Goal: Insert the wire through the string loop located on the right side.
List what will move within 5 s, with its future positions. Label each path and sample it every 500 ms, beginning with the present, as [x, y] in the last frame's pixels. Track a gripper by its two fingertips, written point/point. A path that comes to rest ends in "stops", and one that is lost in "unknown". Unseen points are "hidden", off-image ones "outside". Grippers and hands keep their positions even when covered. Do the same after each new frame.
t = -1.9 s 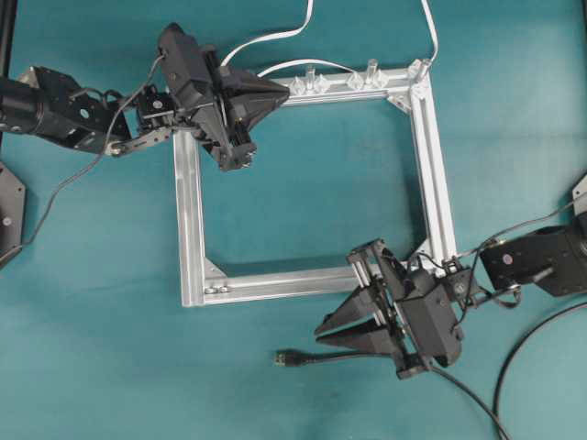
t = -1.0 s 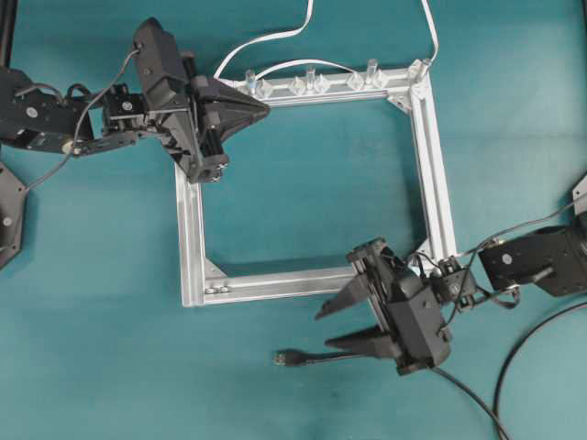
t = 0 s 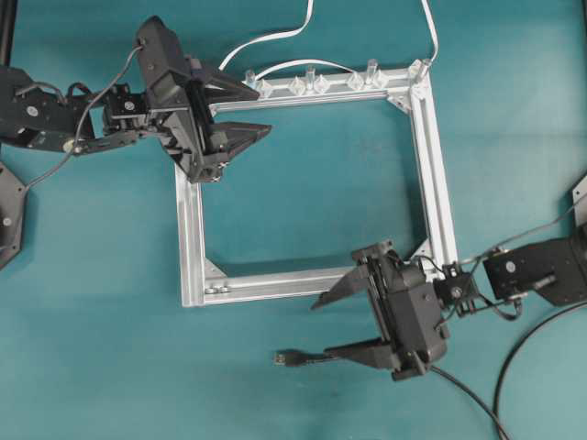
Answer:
black USB cable: [442, 373] [442, 373] [442, 373] [442, 373] [442, 373] [442, 373] [444, 373] [450, 369] [453, 366] [455, 366] [472, 358]
robot's right gripper: [328, 363]/[311, 306] [329, 373]/[318, 315] [311, 380]/[309, 323] [312, 381]/[310, 326] [312, 379]/[310, 325] [309, 371]/[309, 338] [311, 359]/[311, 352] [313, 359]/[313, 352] [314, 364]/[313, 356] [316, 366]/[315, 358] [341, 359]/[339, 351]

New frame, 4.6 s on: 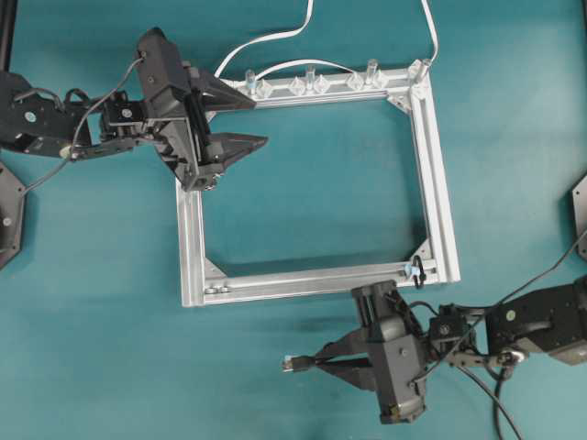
black USB cable: [455, 366] [477, 356] [500, 347] [523, 337] [524, 326] [525, 314] [524, 313] [523, 313] [523, 313] [522, 316] [521, 320]
robot's right gripper: [316, 366]/[315, 358] [359, 354]/[357, 346] [457, 330]/[455, 323] [486, 312]/[483, 304] [469, 286]/[467, 279] [464, 266]/[463, 259] [464, 266]/[463, 259] [464, 266]/[463, 259] [460, 268]/[458, 261] [432, 272]/[431, 265] [415, 273]/[414, 266]

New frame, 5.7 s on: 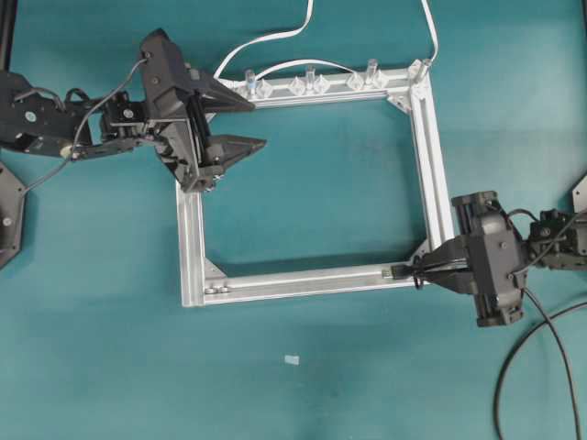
black USB cable: [521, 321] [521, 321] [521, 321] [521, 321] [520, 321] [520, 321] [520, 321] [522, 320] [523, 320] [517, 320] [508, 319]
robot's left gripper: [250, 101]/[266, 148] [253, 191]/[259, 241] [243, 247]/[245, 297] [257, 243]/[260, 294] [343, 257]/[351, 305] [400, 250]/[408, 299] [404, 264]/[407, 282] [404, 265]/[407, 284] [404, 265]/[407, 284] [397, 272]/[400, 291] [395, 273]/[398, 291]
robot's right gripper: [415, 273]/[414, 266] [415, 273]/[414, 266] [415, 273]/[414, 266] [415, 273]/[414, 266] [414, 272]/[413, 265] [413, 271]/[412, 264] [414, 271]/[413, 264] [419, 270]/[418, 263] [420, 267]/[419, 260] [457, 282]/[450, 229] [474, 277]/[465, 223]

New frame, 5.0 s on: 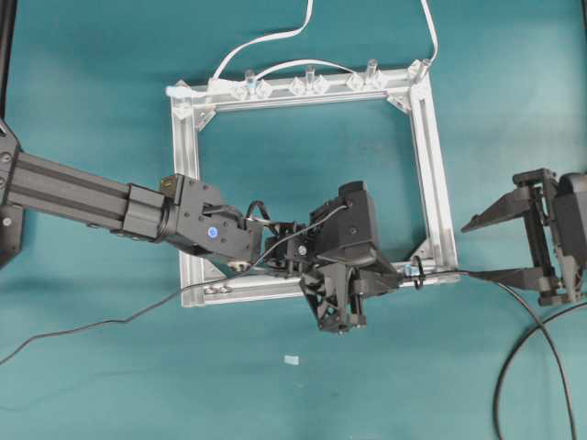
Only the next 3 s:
black USB cable: [509, 319] [473, 316] [444, 309] [427, 296] [417, 288] [418, 287] [424, 288]
robot's left gripper: [395, 273]/[398, 291] [345, 264]/[348, 283] [260, 254]/[261, 273] [188, 252]/[191, 271] [162, 265]/[164, 283] [164, 267]/[167, 285] [162, 251]/[169, 297]

